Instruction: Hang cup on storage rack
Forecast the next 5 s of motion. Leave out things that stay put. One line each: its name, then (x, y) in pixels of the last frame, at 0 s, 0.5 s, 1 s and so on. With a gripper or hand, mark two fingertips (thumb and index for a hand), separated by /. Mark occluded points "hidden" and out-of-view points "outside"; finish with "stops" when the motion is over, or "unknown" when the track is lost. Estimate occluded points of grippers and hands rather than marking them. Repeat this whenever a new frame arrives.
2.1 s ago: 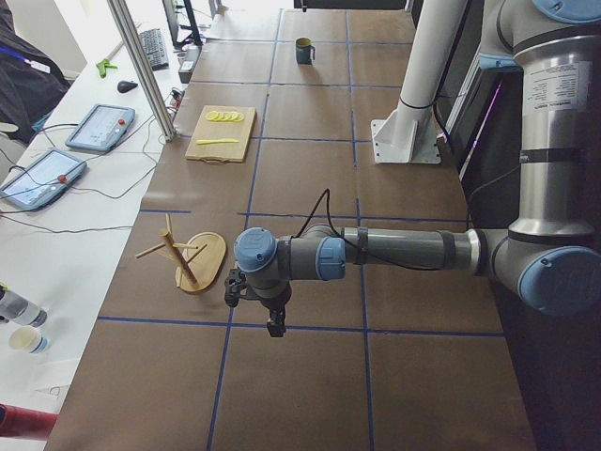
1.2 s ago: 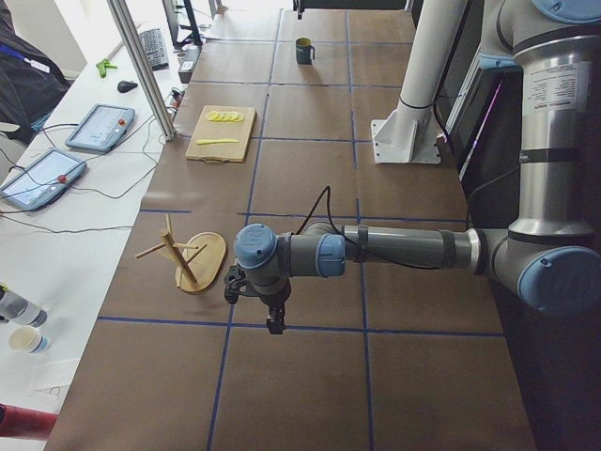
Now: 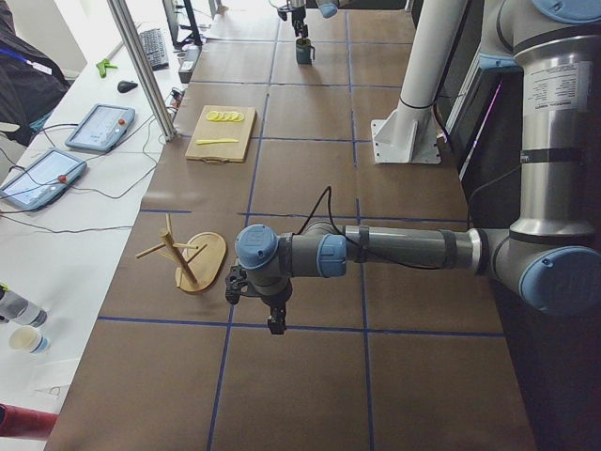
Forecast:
dark teal cup: (304, 51) (305, 51) (302, 52) (293, 56) (284, 60) (285, 76) (292, 100) (296, 114) (299, 123) (301, 131) (301, 131)
robot's right gripper: (304, 47)/(298, 41) (305, 50)/(302, 47) (301, 49)/(301, 48) (293, 46)/(293, 46) (282, 55)/(282, 55) (284, 73)/(284, 73) (294, 94)/(295, 93) (301, 116)/(301, 116) (304, 123)/(304, 122) (297, 122)/(301, 117) (272, 86)/(281, 77)

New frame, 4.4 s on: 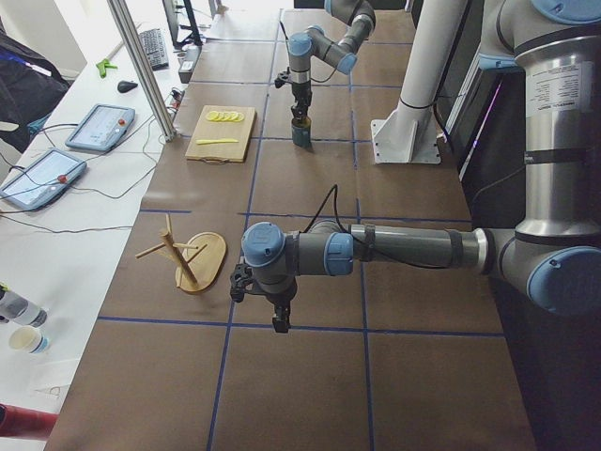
robot's left gripper: (287, 327)/(290, 294) (286, 323)/(290, 291) (275, 311)/(281, 280) (260, 301)/(270, 271) (253, 288)/(266, 259) (260, 239)/(273, 213) (276, 175)/(291, 157) (285, 146)/(302, 134) (283, 151)/(301, 141) (297, 149)/(316, 141) (300, 144)/(318, 137)
robot's right gripper: (299, 124)/(303, 120) (275, 91)/(283, 83) (265, 50)/(269, 42) (280, 23)/(279, 15) (300, 13)/(298, 6) stops

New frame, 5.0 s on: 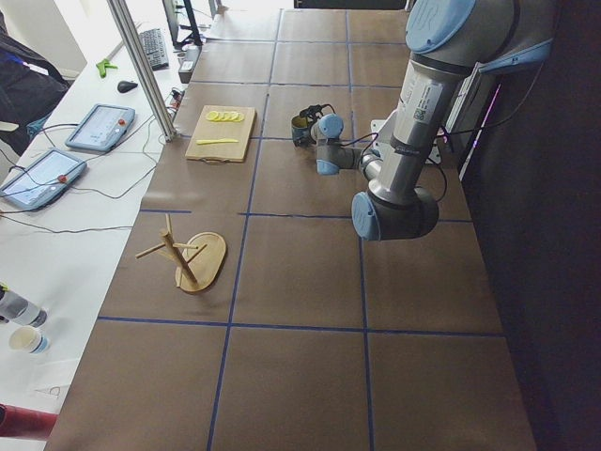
dark teal cup: (301, 131) (298, 127) (295, 123) (291, 119) (268, 119) (248, 125) (232, 135) (216, 145) (200, 157) (187, 169) (173, 181)
robot's left gripper: (300, 144)/(318, 137) (300, 143)/(316, 137) (305, 140)/(309, 138) (297, 133)/(301, 131) (283, 133)/(286, 129) (260, 128)/(259, 122) (251, 125)/(248, 120) (234, 135)/(231, 130) (215, 149)/(211, 144) (200, 162)/(196, 158) (187, 171)/(183, 168)

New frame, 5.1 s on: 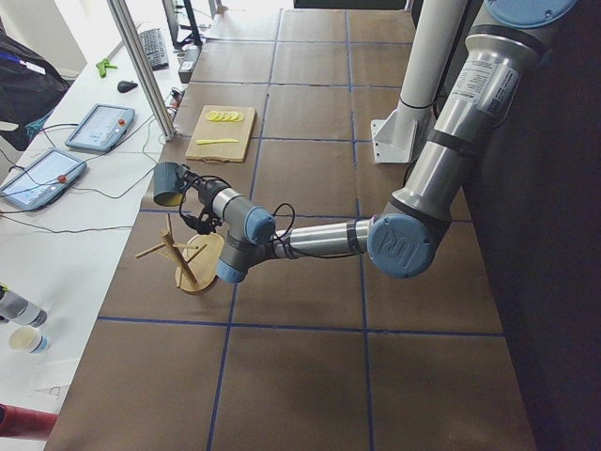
dark teal cup: (169, 184) (171, 195) (174, 206) (174, 217) (167, 225) stops
hand on the left: outside outside outside outside (58, 81)/(60, 90) (23, 51)/(28, 59) (39, 49)/(44, 55) (55, 45)/(61, 46) (53, 49)/(58, 49) (50, 54)/(55, 51) (50, 54)/(54, 51)
hand on the right: outside outside outside outside (48, 72)/(51, 80) (54, 80)/(57, 87) (62, 82)/(66, 89) (77, 86)/(81, 92) (80, 86)/(84, 92) stops
robot's left gripper: (185, 173)/(180, 170) (183, 185)/(179, 182) (188, 196)/(184, 193) (192, 207)/(188, 205) (199, 213)/(187, 207) (212, 216)/(192, 205) (230, 210)/(214, 192) (237, 217)/(230, 188) (226, 232)/(235, 202) (201, 258)/(222, 232) (169, 301)/(198, 281)

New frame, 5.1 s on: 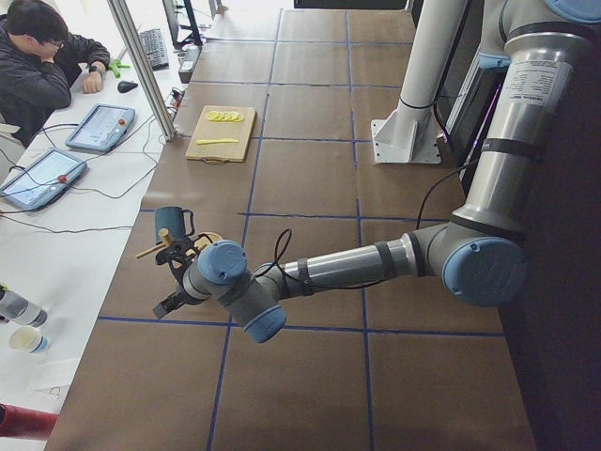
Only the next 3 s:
hand on the left: (50, 54)/(54, 51) (48, 52)/(53, 47) (47, 51)/(52, 46) (48, 53)/(53, 48) (44, 46)/(49, 37) (53, 48)/(58, 41) (75, 61)/(80, 62)
hand on the right: (84, 86)/(87, 92) (83, 86)/(87, 92) (83, 86)/(86, 92) (83, 86)/(86, 92) (83, 86)/(86, 92) (84, 79)/(89, 85) (86, 67)/(92, 73)
robot's left gripper: (164, 310)/(194, 291) (180, 340)/(206, 314) (216, 346)/(228, 313) (231, 338)/(238, 304) (262, 322)/(269, 289) (273, 327)/(278, 293) (278, 329)/(283, 295)

